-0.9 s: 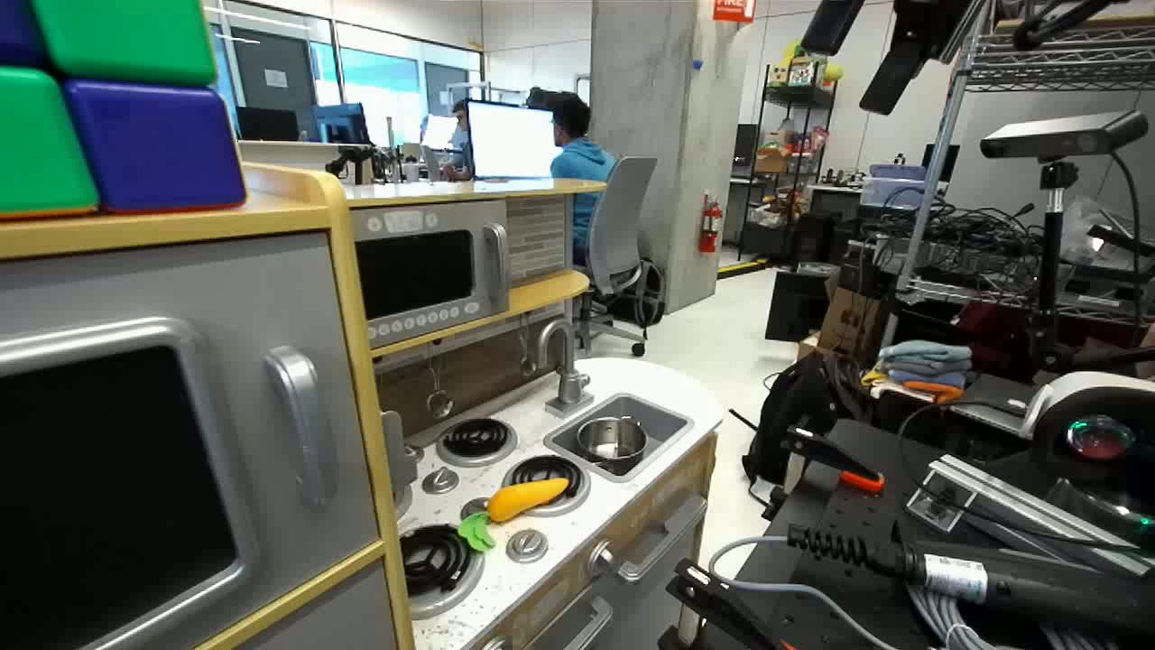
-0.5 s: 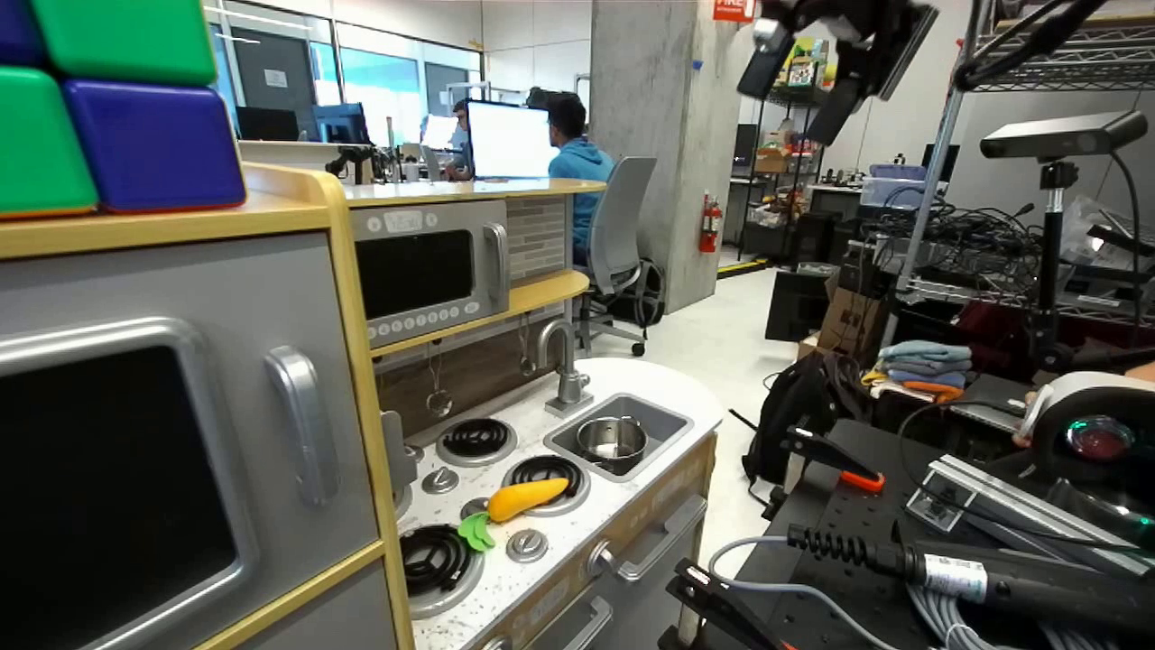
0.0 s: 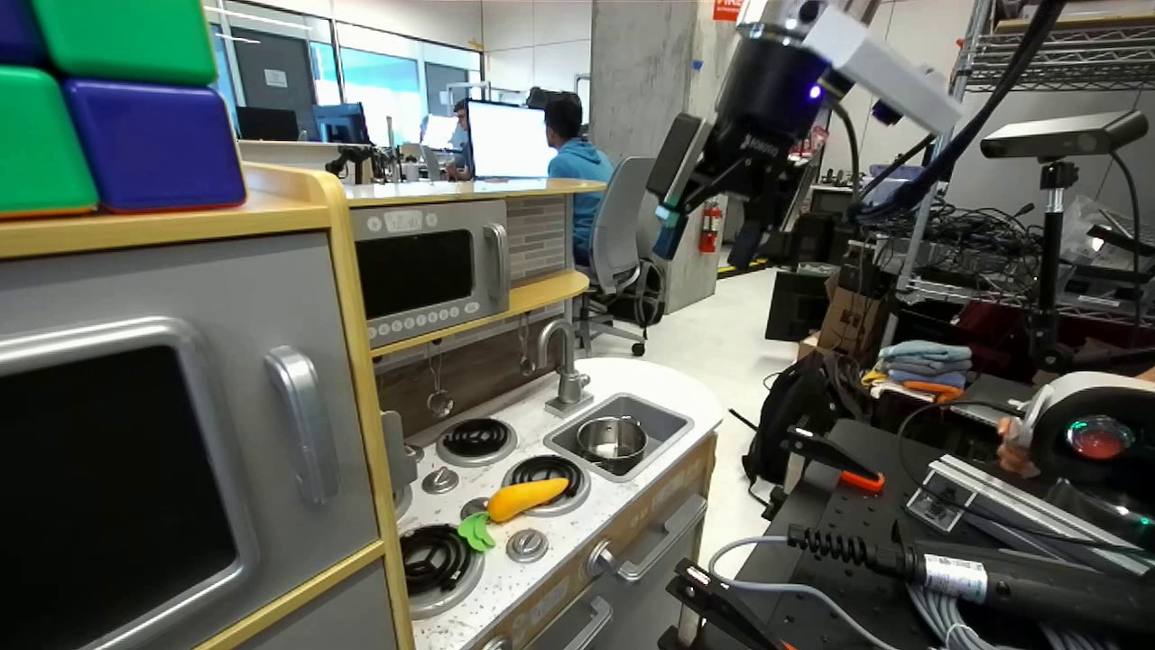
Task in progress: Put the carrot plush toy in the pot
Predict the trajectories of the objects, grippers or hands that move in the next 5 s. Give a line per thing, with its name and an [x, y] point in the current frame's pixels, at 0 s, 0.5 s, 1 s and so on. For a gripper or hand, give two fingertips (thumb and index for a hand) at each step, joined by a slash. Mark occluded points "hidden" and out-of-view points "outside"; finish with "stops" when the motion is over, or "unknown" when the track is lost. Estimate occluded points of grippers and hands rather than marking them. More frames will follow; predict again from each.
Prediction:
human hand: [1009, 424]/[998, 450] [1088, 306]/[1057, 324] [1095, 312]/[1059, 330] [1122, 306]/[1090, 329] [1072, 349]/[1039, 373] [1026, 373]/[996, 395] [1015, 363]/[992, 382] [1073, 283]/[1094, 268] [1070, 263]/[1088, 287] [1036, 259]/[1080, 284] [1020, 308]/[1049, 331]
gripper: [735, 266]/[666, 256] [719, 298]/[654, 303] [773, 279]/[741, 307] [778, 261]/[770, 302] [765, 262]/[758, 303] [688, 314]/[670, 355] [614, 360]/[580, 402] [597, 372]/[562, 415] [598, 347]/[591, 386] [590, 362]/[601, 393] [593, 374]/[606, 405]

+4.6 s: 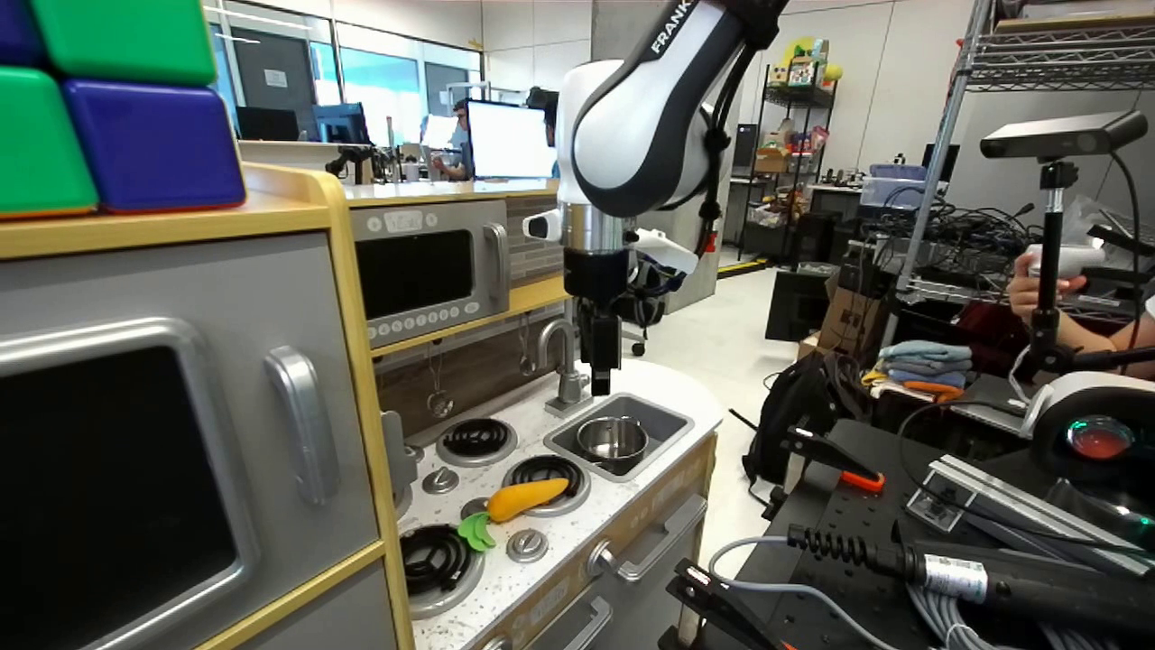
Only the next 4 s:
carrot plush toy: [514, 507] [514, 507] [514, 507] [514, 507] [513, 506] [511, 494] [572, 431] [603, 392] [607, 421]
human hand: [1029, 258]/[1079, 282] [1018, 320]/[1041, 343] [1008, 382]/[1003, 405] [999, 405]/[981, 431] [994, 411]/[978, 438] [1028, 359]/[1012, 380] [1026, 348]/[1012, 369] [1025, 339]/[1011, 364] [1052, 308]/[1046, 336]
gripper: [590, 363]/[601, 393] [594, 392]/[610, 424] [563, 489]/[581, 532] [514, 475]/[517, 525] [516, 477]/[513, 519] [511, 491]/[509, 505] [566, 432]/[565, 437] [619, 383]/[616, 387] [617, 378]/[605, 394]

